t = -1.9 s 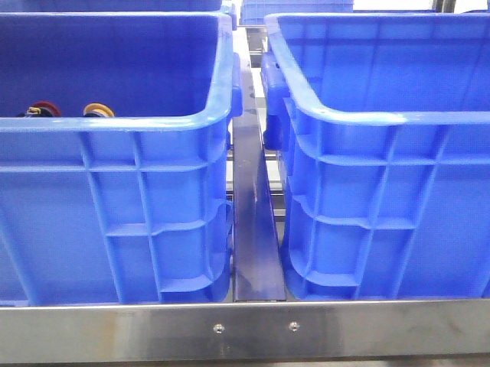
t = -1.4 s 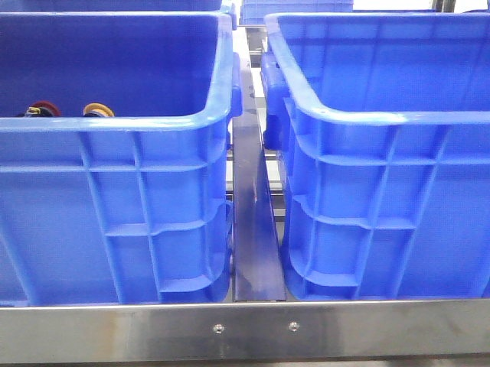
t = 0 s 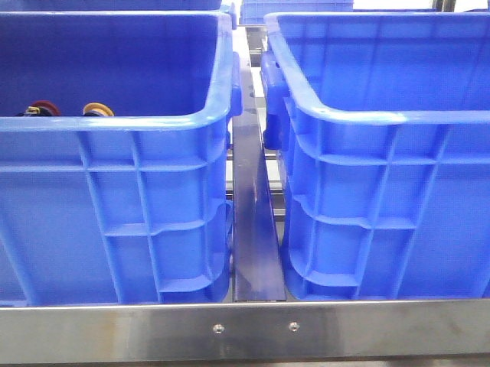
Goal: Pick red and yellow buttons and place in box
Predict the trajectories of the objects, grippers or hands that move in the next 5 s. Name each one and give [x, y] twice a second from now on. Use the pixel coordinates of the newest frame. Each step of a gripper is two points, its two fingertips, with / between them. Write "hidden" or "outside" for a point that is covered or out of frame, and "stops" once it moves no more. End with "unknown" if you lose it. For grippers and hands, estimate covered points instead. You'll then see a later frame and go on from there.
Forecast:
red mushroom push button: [37, 119] [37, 119] [38, 118] [36, 111] [40, 77] [130, 28] [219, 6] stops
robot's left gripper: outside outside/[24, 122] [5, 133]/[46, 130] [16, 130]/[37, 128] outside/[6, 83] [69, 3]/outside outside stops

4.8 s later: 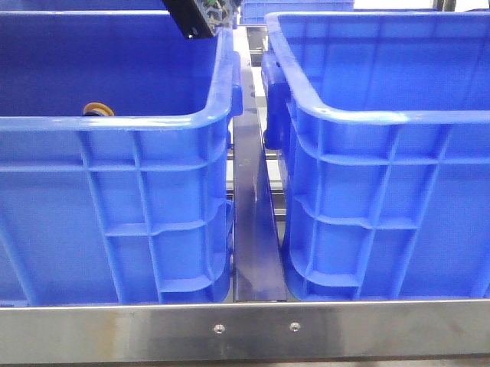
red mushroom push button: [219, 7] [219, 8] [219, 8] [218, 4] [217, 2] hidden [409, 88] [390, 110] [394, 113] stops
robot's left gripper: outside outside outside outside [169, 3]/outside [170, 4]/outside [170, 4]/outside [170, 4]/outside [170, 3]/outside [170, 1]/outside [107, 5]/outside
robot's right gripper: outside outside outside outside outside outside [409, 70]/[436, 71] [395, 94]/[421, 95] [395, 97]/[427, 98] [402, 74]/[436, 74] outside

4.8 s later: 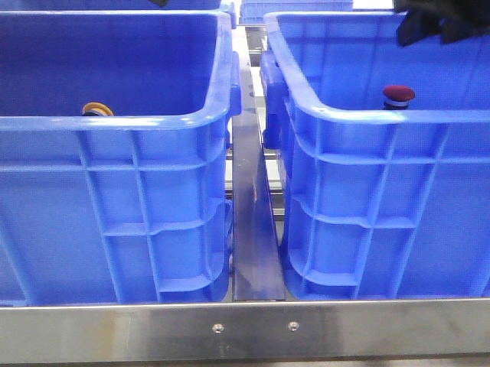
yellow mushroom push button: [95, 120] [95, 120] [95, 120] [95, 120] [96, 124] [95, 66] [160, 56] [225, 45] [252, 41] stops
robot's left gripper: outside outside/[56, 48] [21, 100]/[79, 103] [53, 154]/[106, 160] [76, 155]/[96, 157] [83, 91]/[102, 90] [205, 15]/[224, 10] [239, 64]/[259, 62] [239, 64]/[259, 62] [239, 64]/[259, 62] [232, 72]/[266, 68]
robot's right gripper: [430, 32]/[468, 34] outside outside outside outside outside outside outside outside/[324, 8] outside/[283, 29] outside/[276, 13]

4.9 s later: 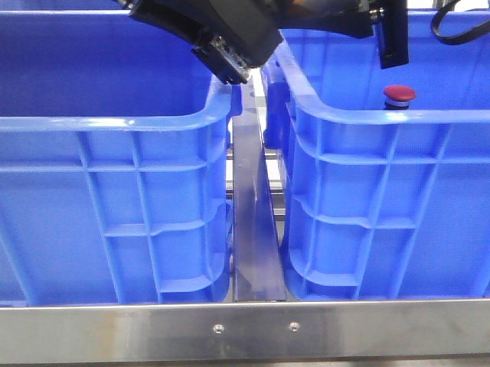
yellow mushroom push button: [254, 40] hidden [469, 30] [469, 72] [470, 107] [476, 115] [480, 116] stops
robot's left gripper: [238, 68]/[261, 66] [237, 14]/outside [234, 20]/outside [233, 21]/outside [236, 21]/outside [236, 21]/outside [235, 23]/outside [227, 10]/outside [147, 4]/[148, 4] outside outside
robot's right gripper: outside/[279, 18] outside outside [460, 62]/[486, 60] [468, 100]/outside [468, 101]/outside [480, 85]/outside outside outside outside outside

